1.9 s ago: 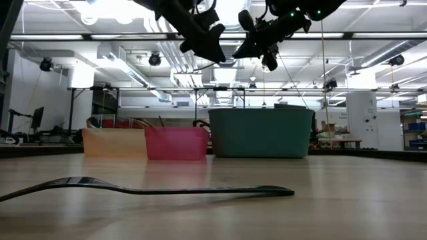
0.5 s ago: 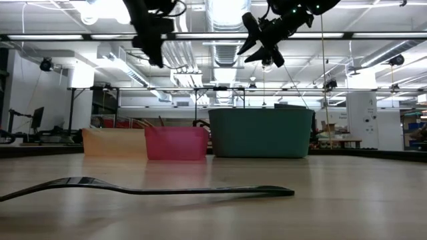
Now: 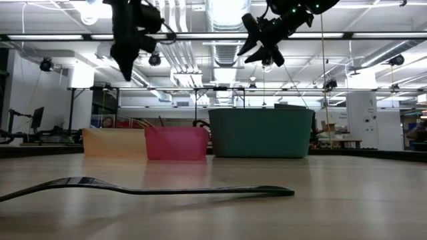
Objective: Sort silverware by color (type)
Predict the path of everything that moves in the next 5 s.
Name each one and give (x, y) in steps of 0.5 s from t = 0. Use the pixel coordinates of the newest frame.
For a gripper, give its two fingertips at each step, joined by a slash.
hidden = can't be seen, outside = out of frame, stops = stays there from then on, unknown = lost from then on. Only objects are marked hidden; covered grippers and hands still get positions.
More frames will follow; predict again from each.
thin plastic utensil: (129, 77) (119, 116) hidden hidden hidden hidden hidden hidden hidden hidden hidden
black plastic fork: (141, 190) (141, 190) (141, 190) (141, 190) (141, 190) (141, 190) (141, 190) (141, 190) (141, 190) (144, 188) (157, 176)
robot's left gripper: (129, 80)/(129, 80) (122, 115)/(122, 115) (127, 133)/(127, 133) (126, 135)/(126, 135) (130, 114)/(130, 114) (161, 77)/(161, 76) (142, 25)/(141, 24) (119, 2)/(119, 1) (119, 2)/(119, 1) (126, 8)/(125, 7) outside
robot's right gripper: (239, 55)/(244, 61) (240, 57)/(245, 63) (240, 57)/(245, 63) (240, 57)/(245, 63) (240, 57)/(245, 63) (229, 38)/(233, 48) outside/(213, 1) outside (248, 77)/(237, 90) (220, 191)/(207, 188) outside

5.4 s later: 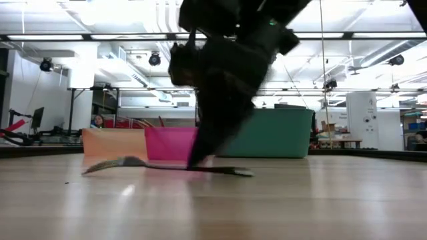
black plastic fork: (168, 167) (161, 166) (161, 166) (161, 166) (161, 166) (161, 166) (161, 166) (161, 166) (158, 122) (161, 40) hidden
robot's left gripper: outside outside outside (158, 26)/(158, 26) (138, 83)/(138, 83) (139, 89)/(139, 89) (148, 18)/(148, 18) (157, 0)/(157, 0) (159, 0)/(159, 0) outside outside
robot's right gripper: (193, 167)/(193, 167) (179, 37)/(179, 37) (188, 30)/(188, 30) (203, 62)/(204, 62) (215, 79)/(215, 79) (200, 75)/(201, 79) (149, 113)/(156, 120) (148, 170)/(156, 171) (130, 171)/(131, 171) (149, 52)/(150, 53) outside

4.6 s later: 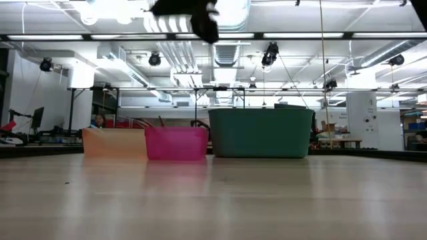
black plastic fork: (164, 11) hidden hidden hidden hidden (175, 1) (189, 12) (196, 24) (197, 30) (193, 33) (193, 36)
robot's left gripper: outside outside outside outside outside (127, 4)/(127, 4) (155, 13)/(155, 13) (192, 36)/(192, 36) (199, 36)/(199, 36) (185, 40)/(185, 40) (190, 45)/(190, 45)
robot's right gripper: (154, 23)/(155, 24) outside outside outside outside outside outside/(206, 12) (213, 33)/(214, 40) (213, 35)/(214, 37) (219, 21)/(219, 34) (211, 25)/(211, 39)

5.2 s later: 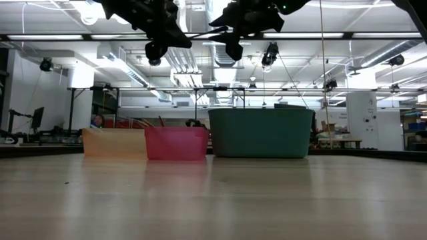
black plastic fork: (193, 37) (194, 37) (210, 56) (225, 76) (238, 92) (243, 93) (248, 95) (254, 106) hidden hidden hidden
robot's left gripper: (190, 45)/(190, 45) (190, 45)/(190, 45) (186, 55)/(189, 50) (174, 60)/(181, 51) (172, 59)/(179, 49) (170, 60)/(178, 51) (170, 60)/(178, 51) (170, 60)/(178, 51) (170, 62)/(178, 54) (172, 67)/(180, 59) (168, 70)/(177, 57)
robot's right gripper: (211, 26)/(211, 38) (211, 32)/(211, 32) (216, 42)/(216, 42) (229, 77)/(229, 77) (245, 81)/(245, 81) (247, 85)/(248, 85) (251, 88)/(251, 88) (257, 99)/(257, 99) (258, 109)/(258, 109) (256, 108)/(260, 111) (254, 98)/(259, 102)

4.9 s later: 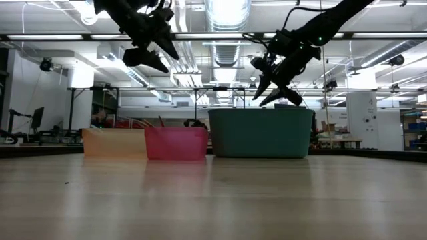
robot's left gripper: (168, 70)/(177, 60) (171, 61)/(181, 45) (137, 61)/(142, 41) (94, 40)/(92, 14) (91, 41)/(86, 17) (63, 60)/(46, 38) (44, 77)/(20, 53) (46, 101)/(23, 78) outside outside outside
robot's right gripper: (254, 100)/(259, 105) (254, 96)/(259, 101) (242, 69)/(246, 74) (230, 54)/(234, 59) (230, 55)/(234, 60) (230, 54)/(235, 59) (231, 46)/(235, 52) (231, 48)/(236, 54) (233, 50)/(236, 56) (235, 53)/(239, 58) (235, 54)/(239, 58)

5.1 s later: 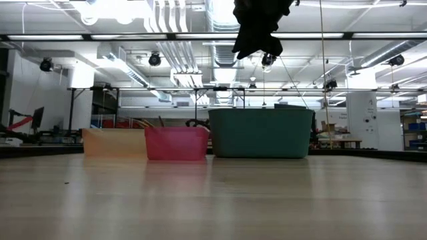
black plastic utensil: hidden hidden (13, 52) (110, 43) (161, 37) (175, 44) (183, 52) (185, 53) (189, 55) (201, 66) (221, 73)
robot's left gripper: outside outside outside (118, 46)/(118, 46) (158, 35)/(158, 35) (168, 48)/(168, 48) (182, 53)/(182, 53) (182, 53)/(182, 53) (184, 53)/(183, 53) (182, 40)/(181, 40) (171, 24)/(171, 22)
robot's right gripper: (235, 54)/(239, 58) (242, 58)/(245, 62) (243, 55)/(246, 59) (247, 51)/(249, 55) (239, 17)/(239, 28) (210, 15)/(211, 34) (191, 45)/(194, 61) (191, 53)/(191, 54) (192, 53)/(192, 54) (203, 64)/(203, 65) (219, 71)/(219, 71)

